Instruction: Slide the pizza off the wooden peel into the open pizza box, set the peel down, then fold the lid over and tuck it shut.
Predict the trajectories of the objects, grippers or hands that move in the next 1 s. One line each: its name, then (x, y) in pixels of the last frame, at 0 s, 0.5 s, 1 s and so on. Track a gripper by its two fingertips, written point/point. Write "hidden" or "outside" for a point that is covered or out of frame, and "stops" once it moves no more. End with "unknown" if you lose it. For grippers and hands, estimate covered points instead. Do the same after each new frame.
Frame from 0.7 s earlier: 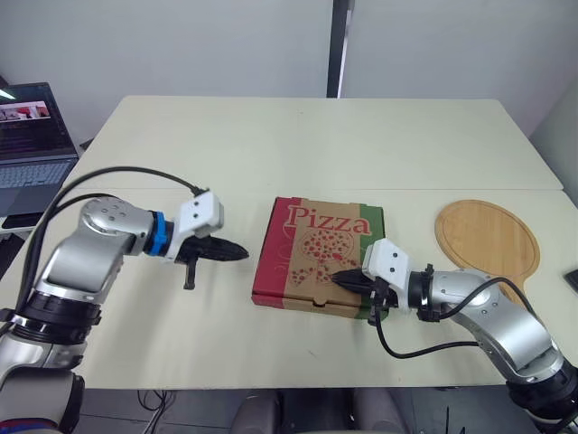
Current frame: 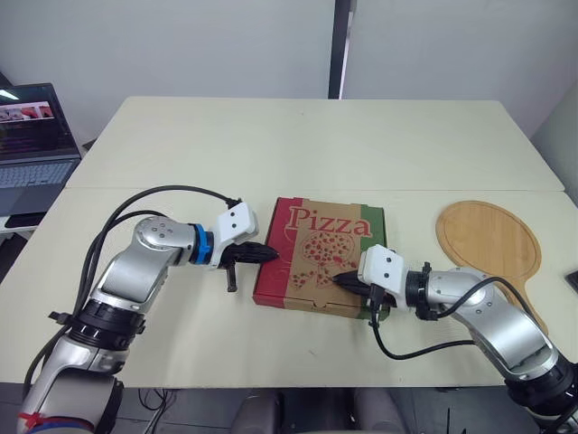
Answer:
left gripper: (278, 253)/(278, 257) (248, 269)/(248, 273) (258, 282)/(258, 288)
right gripper: (332, 280)/(332, 277) (393, 231)/(394, 227) (383, 245)/(384, 241)

